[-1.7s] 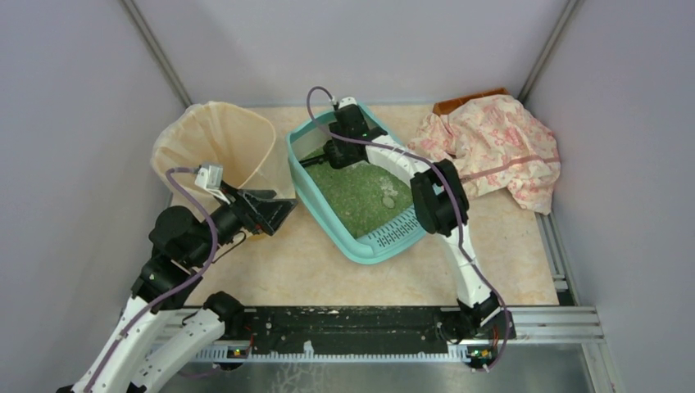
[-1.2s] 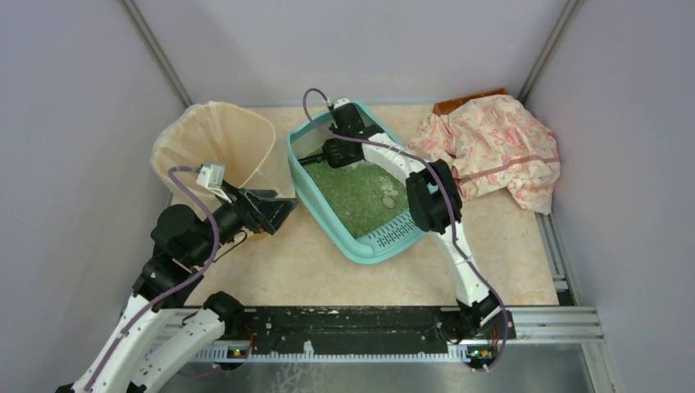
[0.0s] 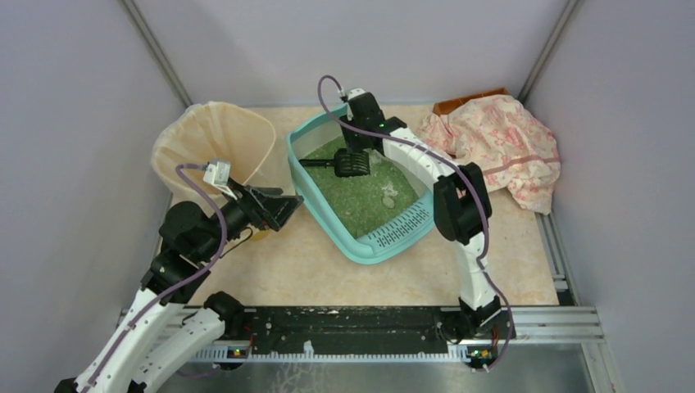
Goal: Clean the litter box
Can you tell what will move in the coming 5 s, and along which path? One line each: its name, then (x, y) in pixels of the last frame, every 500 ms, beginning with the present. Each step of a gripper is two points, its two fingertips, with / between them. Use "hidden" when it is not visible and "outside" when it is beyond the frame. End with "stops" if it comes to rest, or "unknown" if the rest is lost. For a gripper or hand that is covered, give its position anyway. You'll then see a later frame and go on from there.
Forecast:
black slotted litter scoop: (341, 163) (342, 162) (358, 172) (366, 177) (366, 177) (365, 176) (367, 180) (369, 165) (369, 143) (369, 132) (375, 130)
robot's left gripper: (283, 189)/(302, 196) (286, 187)/(306, 193) (297, 183)/(315, 188) (294, 185)/(312, 191) (291, 186)/(309, 192) (286, 186)/(304, 193) (280, 190)/(299, 197) (279, 191)/(299, 199) (308, 192)/(318, 210) (325, 192)/(326, 216) (332, 179)/(332, 202)
robot's right gripper: (348, 146)/(359, 142) (336, 148)/(338, 147) (360, 161)/(363, 160) (349, 158)/(362, 151) (334, 170)/(347, 159) (341, 174)/(350, 167) (349, 169)/(354, 165) (349, 144)/(355, 141) (352, 128)/(357, 126) (354, 102)/(354, 101) (362, 99)/(359, 97)

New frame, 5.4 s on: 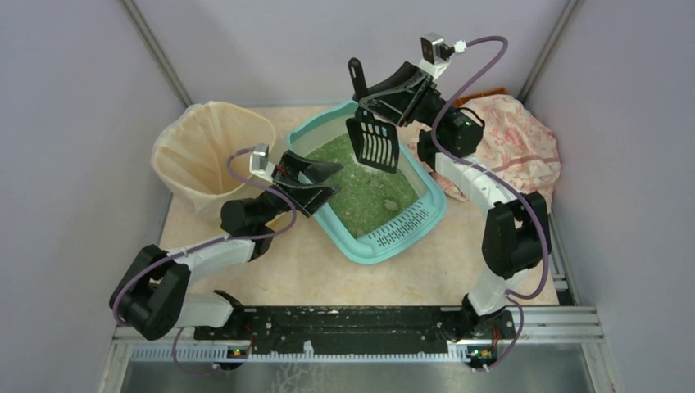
black slotted litter scoop: (371, 129) (360, 134) (350, 136) (346, 145) (340, 157) (353, 153) (357, 166) (361, 177) (362, 172) (355, 152) (365, 133)
robot's left gripper: (341, 166)/(339, 185) (357, 154)/(354, 170) (358, 153)/(352, 167) (370, 162)/(370, 162) (361, 172)/(359, 175) (358, 166)/(359, 168) (351, 182)/(353, 185) (353, 187)/(355, 190) (355, 184)/(356, 187) (333, 173)/(347, 193) (289, 186)/(313, 199)
robot's right gripper: (358, 99)/(354, 95) (345, 107)/(340, 102) (336, 106)/(331, 103) (332, 112)/(328, 109) (370, 93)/(363, 86) (384, 102)/(386, 89) (383, 129)/(385, 114) (380, 141)/(379, 127) (375, 138)/(376, 135) (375, 120)/(375, 118) (382, 103)/(384, 103)

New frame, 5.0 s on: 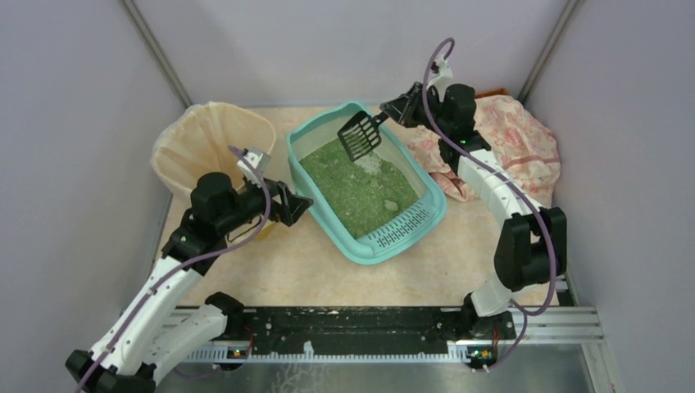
black slotted litter scoop: (366, 131) (372, 160) (380, 158) (372, 165) (355, 175) (340, 185) (343, 182) (350, 169) (367, 154) (373, 155) (378, 161)
robot's left gripper: (288, 186)/(312, 199) (288, 189)/(311, 203) (289, 190)/(311, 204) (291, 191)/(313, 205) (294, 193)/(314, 207) (295, 197)/(316, 210) (297, 197)/(317, 210) stops
robot's right gripper: (382, 104)/(384, 104) (376, 135)/(379, 135) (383, 136)/(386, 135) (374, 143)/(377, 142) (361, 154)/(364, 154) (343, 167)/(345, 168) (347, 164)/(349, 165) (358, 147)/(360, 148) (384, 132)/(386, 133) (397, 133)/(397, 135) (404, 137)/(404, 139)

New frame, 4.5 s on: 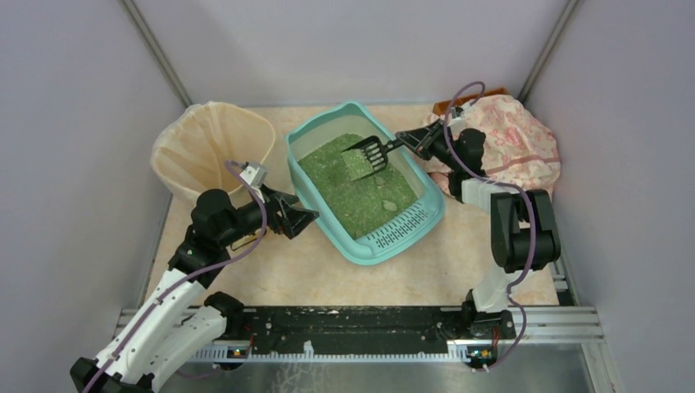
black slotted litter scoop: (374, 155) (378, 162) (380, 163) (379, 159) (374, 157) (368, 156) (351, 142) (314, 105) (257, 119) (235, 146) (240, 129)
pale green litter clump: (355, 160) (361, 163) (364, 164) (363, 161) (358, 159) (351, 159) (333, 145) (294, 109) (248, 139) hidden hidden
robot's left gripper: (299, 198)/(318, 212) (302, 198)/(321, 211) (303, 196)/(321, 209) (301, 198)/(319, 212) (295, 201)/(314, 215) (295, 200)/(314, 214) (272, 185)/(294, 197) (229, 173)/(253, 176) (222, 178)/(246, 182) (224, 179)/(247, 186) (232, 180)/(255, 188)
robot's right gripper: (396, 134)/(397, 135) (404, 140)/(405, 142) (408, 144)/(409, 146) (408, 141)/(408, 143) (396, 135)/(397, 137) (392, 136)/(393, 138) (383, 132)/(384, 134) (351, 75)/(352, 76) (272, 87)/(274, 88) (225, 128)/(228, 125) (217, 124)/(220, 120)

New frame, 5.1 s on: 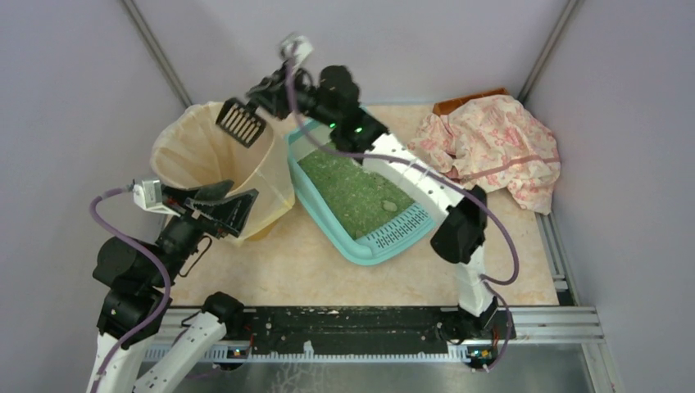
black slotted litter scoop: (244, 119) (377, 80) (386, 135) (394, 175) (388, 172) (382, 169) (370, 164) (352, 175) (342, 188) (355, 185) (368, 174)
robot's left gripper: (233, 180)/(256, 189) (240, 181)/(262, 191) (265, 184)/(286, 190) (263, 185)/(284, 192) (262, 188)/(284, 194) (258, 190)/(280, 196) (254, 191)/(277, 197) (261, 193)/(284, 198) stops
robot's right gripper: (247, 92)/(250, 89) (405, 59)/(407, 59) (386, 132)/(390, 131) (387, 150)/(391, 149) (384, 150)/(387, 149) (384, 148)/(387, 147) (372, 138)/(375, 137) (357, 154)/(360, 154) (343, 166)/(346, 166) (368, 160)/(370, 161) (388, 144)/(390, 145)

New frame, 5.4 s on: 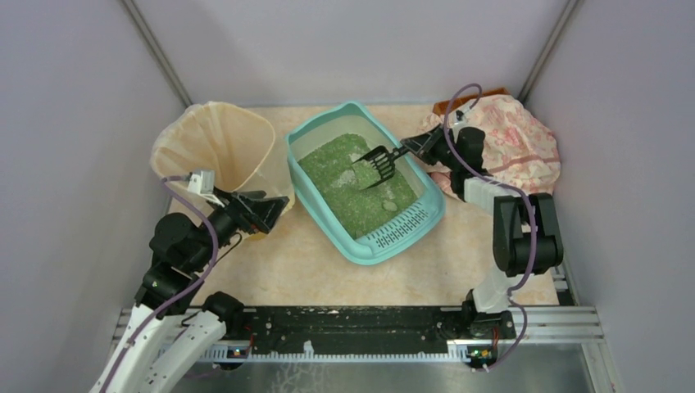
black slotted litter scoop: (380, 164) (377, 165) (376, 161) (377, 158) (371, 159) (373, 153) (360, 125) (297, 102) (257, 132) (266, 127) (292, 80)
pale green litter clump: (364, 166) (360, 166) (358, 162) (359, 162) (353, 164) (355, 158) (342, 131) (279, 112) hidden hidden hidden
robot's left gripper: (266, 192)/(287, 197) (271, 189)/(291, 194) (277, 190)/(296, 195) (279, 191)/(298, 196) (277, 191)/(296, 197) (276, 192)/(295, 197) (254, 190)/(276, 195) (229, 195)/(256, 199) (237, 202)/(264, 208) (256, 209)/(281, 214) (264, 207)/(287, 214)
robot's right gripper: (403, 141)/(404, 142) (404, 142)/(405, 144) (401, 140)/(402, 142) (408, 133)/(409, 135) (397, 135)/(397, 136) (396, 130)/(397, 132) (390, 97)/(391, 99) (318, 69)/(320, 71) (272, 90)/(275, 90) (225, 129)/(227, 125) (338, 48)/(340, 48)

